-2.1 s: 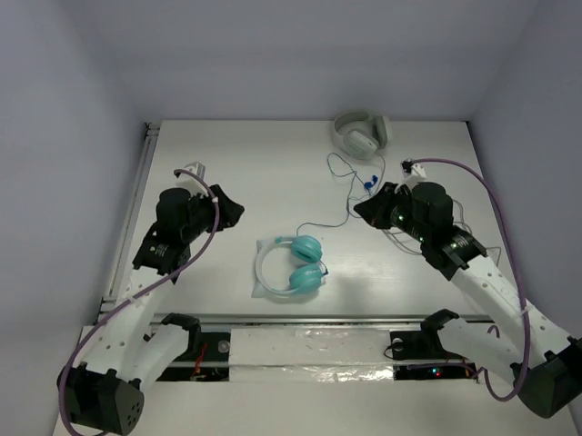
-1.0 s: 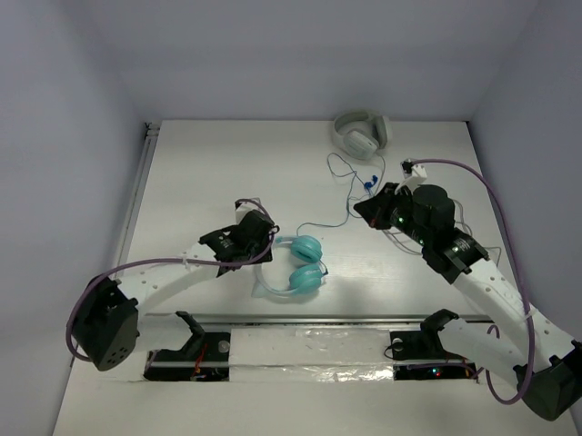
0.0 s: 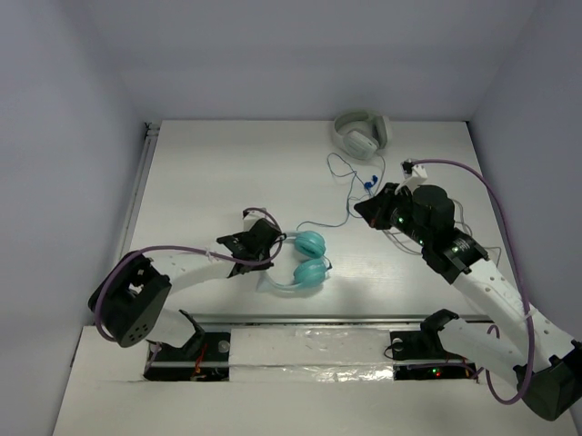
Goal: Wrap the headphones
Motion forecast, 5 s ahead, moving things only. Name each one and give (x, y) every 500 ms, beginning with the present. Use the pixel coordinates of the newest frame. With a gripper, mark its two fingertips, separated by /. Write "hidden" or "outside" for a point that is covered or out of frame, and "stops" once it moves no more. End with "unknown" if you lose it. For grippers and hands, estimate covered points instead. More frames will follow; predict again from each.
teal cat-ear headphones with blue cable: (294, 261) (290, 194) (276, 156) (276, 130) (284, 107) (292, 95) (289, 81) (283, 71) (275, 65) (247, 89) (230, 126)
robot's left gripper: (261, 262)/(264, 261) (253, 193)/(257, 193) (231, 145)/(236, 145) (234, 125)/(239, 125) (243, 100)/(247, 100) (251, 88)/(255, 88) (250, 74)/(253, 74) (244, 67)/(247, 67) (245, 65)/(247, 64) (215, 110)/(218, 108) (189, 132)/(193, 129)
robot's right gripper: (354, 205)/(354, 205) (340, 197)/(340, 197) (322, 171)/(339, 159) (324, 183)/(327, 181) (328, 186)/(341, 176) (321, 199)/(334, 192) (317, 182)/(330, 176) (314, 172)/(324, 167) (316, 171)/(316, 171) (314, 206)/(314, 206) (297, 257)/(297, 257)

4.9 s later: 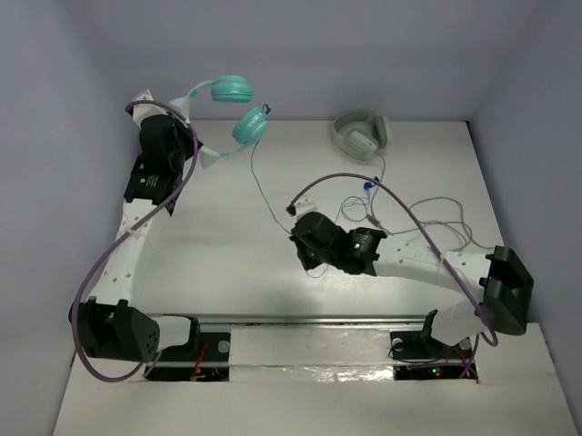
teal cat-ear headphones with blue cable: (224, 119) (270, 171) (294, 195) (301, 219) (303, 225) (305, 228) (305, 228) (309, 233) (311, 231) (305, 204) (309, 196)
robot's left gripper: (190, 134)/(194, 132) (238, 176)/(241, 175) (265, 188)/(269, 188) (277, 203)/(280, 204) (287, 213)/(289, 215) (282, 211)/(285, 213) (278, 208)/(281, 210) (285, 211)/(288, 213) (287, 208)/(289, 209) (279, 182)/(282, 184) (285, 178)/(287, 180)
robot's right gripper: (299, 254)/(299, 254) (289, 225)/(289, 225) (304, 214)/(304, 214) (327, 192)/(327, 192) (339, 184)/(339, 184) (352, 191)/(352, 191) (359, 199)/(359, 199) (355, 185)/(355, 185) (363, 181)/(363, 181) (344, 187)/(344, 187) (332, 185)/(340, 184)

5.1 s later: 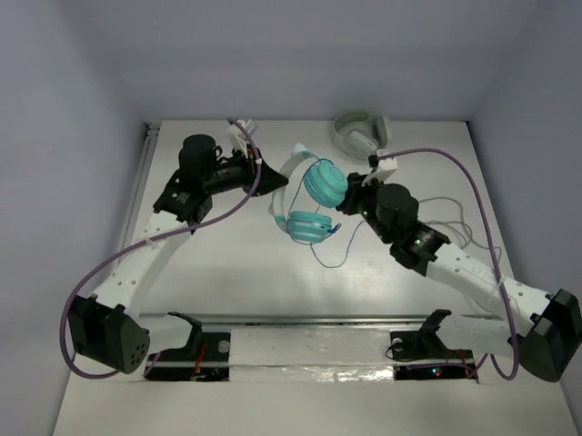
teal cat-ear headphones with blue cable: (309, 195) (310, 188) (306, 171) (301, 160) (282, 141) (248, 148) (251, 175) (279, 214) (293, 236) stops
robot's left gripper: (286, 178)/(288, 179) (286, 173)/(288, 174) (281, 159)/(283, 160) (276, 151)/(278, 151) (248, 139)/(251, 138) (214, 158)/(217, 156) (210, 181)/(214, 180) (244, 217)/(247, 217) (265, 229)/(268, 230) (265, 226)/(269, 227) (263, 223)/(267, 224)
robot's right gripper: (332, 183)/(341, 182) (311, 192)/(328, 187) (299, 213)/(312, 209) (303, 221)/(310, 220) (288, 246)/(288, 246) (283, 276)/(283, 276) (291, 259)/(291, 259) (298, 229)/(298, 229) (314, 195)/(314, 195) (324, 192)/(324, 192) (330, 196)/(330, 196)

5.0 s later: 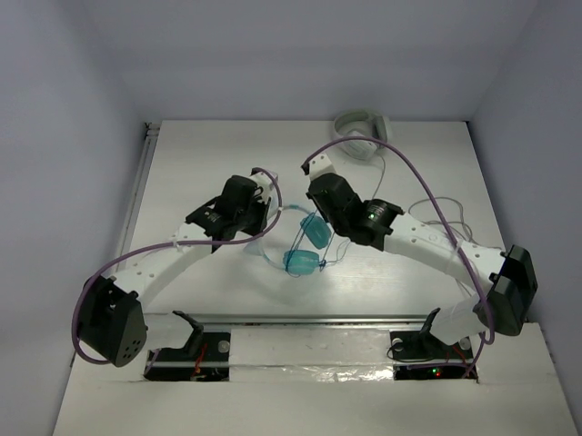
teal cat-ear headphones with blue cable: (292, 240) (296, 242) (306, 240) (310, 220) (308, 188) (303, 161) (294, 141) (292, 138) (292, 136) (279, 130) (244, 119)
robot's left gripper: (263, 223)/(266, 224) (269, 224)/(272, 226) (281, 221)/(284, 222) (288, 201)/(290, 203) (277, 172)/(280, 173) (271, 147)/(274, 148) (260, 129)/(264, 130) (257, 128)/(261, 128) (258, 126)/(261, 126) (254, 123)/(258, 123) (206, 128)/(210, 127)
robot's right gripper: (330, 196)/(330, 196) (342, 198)/(342, 198) (344, 189)/(344, 189) (323, 194)/(323, 193) (307, 207)/(311, 206) (303, 218)/(308, 215) (301, 228)/(307, 226) (295, 238)/(302, 235) (295, 241)/(304, 238) (298, 247)/(298, 247) (292, 279)/(292, 279)

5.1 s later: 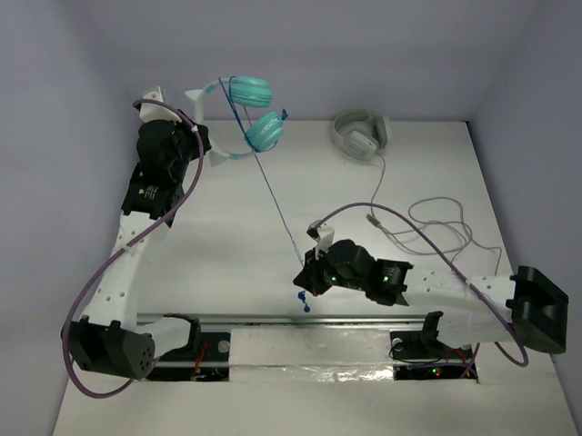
teal cat-ear headphones with blue cable: (239, 118) (239, 147) (268, 196) (292, 235) (296, 235) (301, 225) (305, 217) (307, 210) (305, 209) (308, 223) (304, 223)
robot's left gripper: (203, 128)/(206, 127) (196, 149)/(200, 147) (234, 192)/(238, 193) (259, 219)/(263, 221) (268, 218)/(271, 220) (270, 205)/(273, 206) (279, 199)/(281, 201) (278, 190)/(281, 192) (274, 200)/(277, 200) (278, 227)/(281, 226) (273, 228)/(276, 227)
robot's right gripper: (293, 280)/(293, 280) (303, 268)/(303, 268) (314, 220)/(314, 220) (332, 182)/(332, 182) (334, 186)/(334, 186) (329, 191)/(329, 191) (317, 208)/(317, 208) (311, 216)/(312, 215) (317, 236)/(318, 236) (318, 257)/(319, 258) (321, 264)/(329, 268)

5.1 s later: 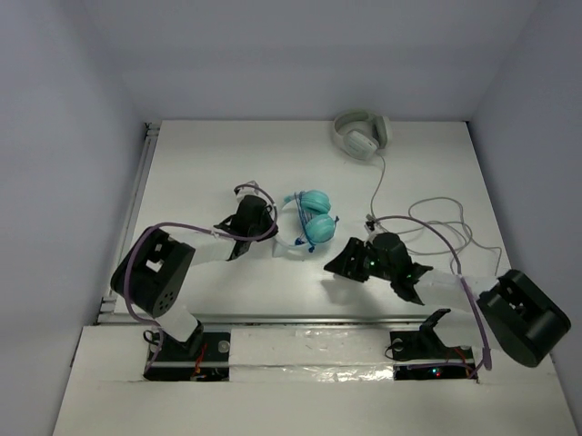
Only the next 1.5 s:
robot's left gripper: (273, 227)/(276, 226) (258, 217)/(279, 212) (233, 190)/(266, 184) unknown
robot's right gripper: (323, 267)/(332, 270) (344, 247)/(346, 248) (380, 211)/(387, 211) unknown

